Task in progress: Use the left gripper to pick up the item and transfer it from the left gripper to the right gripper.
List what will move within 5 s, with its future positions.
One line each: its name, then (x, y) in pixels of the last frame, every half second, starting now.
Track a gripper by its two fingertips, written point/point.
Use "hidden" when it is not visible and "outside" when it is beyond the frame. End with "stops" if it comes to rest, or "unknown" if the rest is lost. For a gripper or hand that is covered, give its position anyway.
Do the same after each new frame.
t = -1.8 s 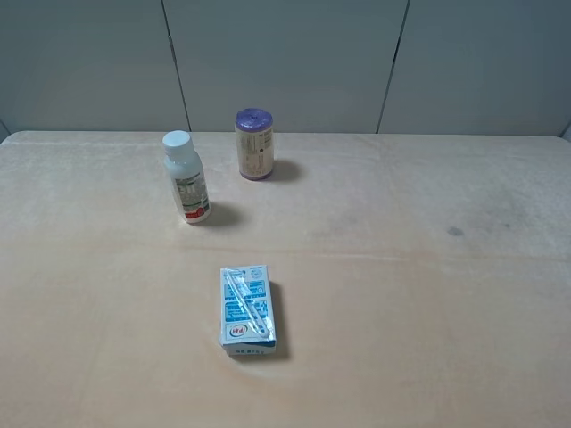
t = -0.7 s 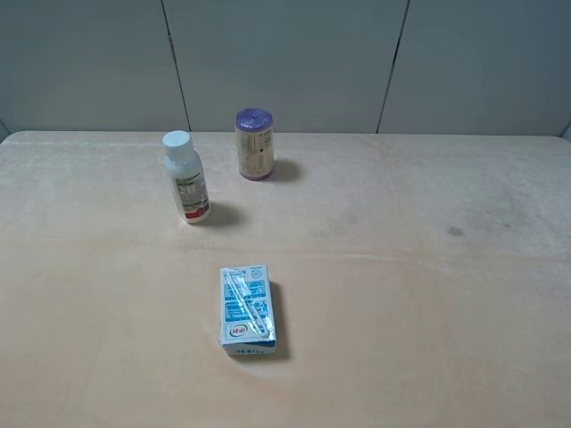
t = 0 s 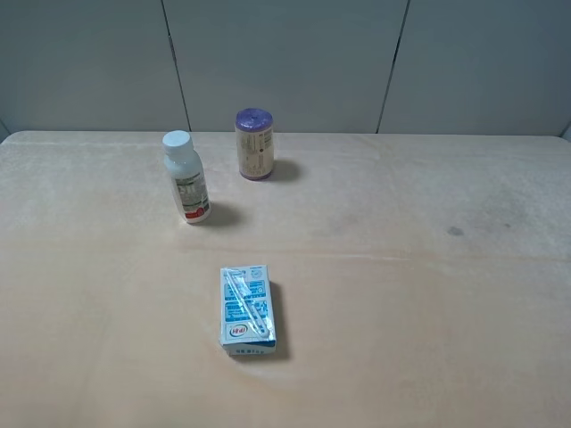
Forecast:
white plastic bottle: (187, 178) (187, 178) (187, 178) (187, 178) (188, 179) (188, 170) (188, 143) (187, 117) (266, 135) (333, 159) (358, 173)
left gripper: outside (0, 116)/(54, 121) (114, 136)/(182, 148) (157, 154)/(216, 172) (165, 162)/(209, 179) (168, 156)/(204, 172) (165, 127)/(205, 141) (162, 97)/(206, 110) (237, 119)/(286, 122) (302, 147)/(354, 140) (327, 164)/(376, 151)

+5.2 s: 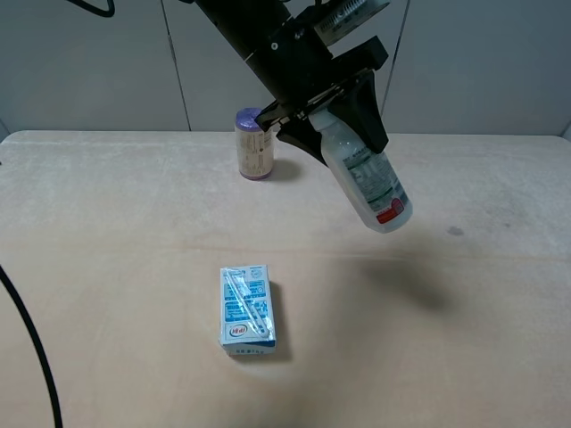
white plastic bottle: (362, 173) (362, 150) (362, 141) (364, 139) (368, 133) (374, 126) (379, 119) (379, 119) (379, 122) (378, 128) (378, 128)
left gripper: (332, 165)/(380, 151) (332, 146)/(377, 123) (331, 139)/(377, 112) (333, 138)/(379, 110) (339, 133)/(385, 104) (345, 129)/(390, 96) (352, 124)/(396, 89) (346, 128)/(402, 84) (340, 133)/(404, 79) (320, 126)/(386, 65) (277, 90)/(335, 26)
right gripper: outside outside (461, 202)/(509, 189) (378, 173)/(421, 159) (362, 168)/(401, 152) (364, 169)/(398, 149) (365, 170)/(395, 147) (367, 173)/(397, 150) stops

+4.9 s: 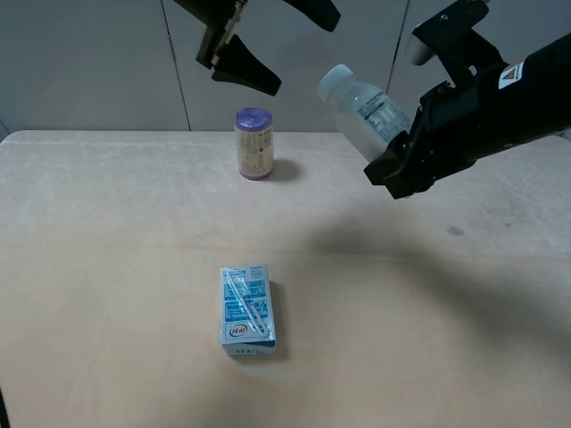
white plastic bottle: (378, 128) (377, 128) (377, 130) (377, 130) (377, 129) (382, 133) (407, 144) (440, 155) (458, 193) (458, 196) (456, 214)
right gripper: (368, 177)/(398, 153) (367, 177)/(397, 153) (367, 178)/(397, 155) (366, 178)/(397, 155) (366, 178)/(396, 154) (369, 179)/(402, 159) (387, 183)/(424, 169) (420, 183)/(456, 173) (443, 212)/(482, 202) (442, 216)/(481, 205) (430, 219)/(487, 217)

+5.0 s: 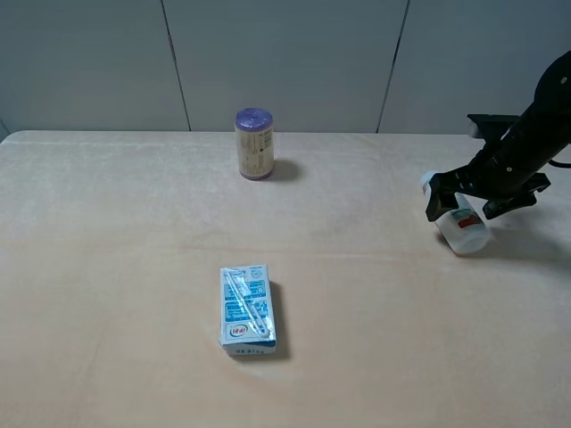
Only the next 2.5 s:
right gripper: (430, 219)/(487, 217) (471, 226)/(525, 224) (512, 233)/(562, 232) outside outside outside

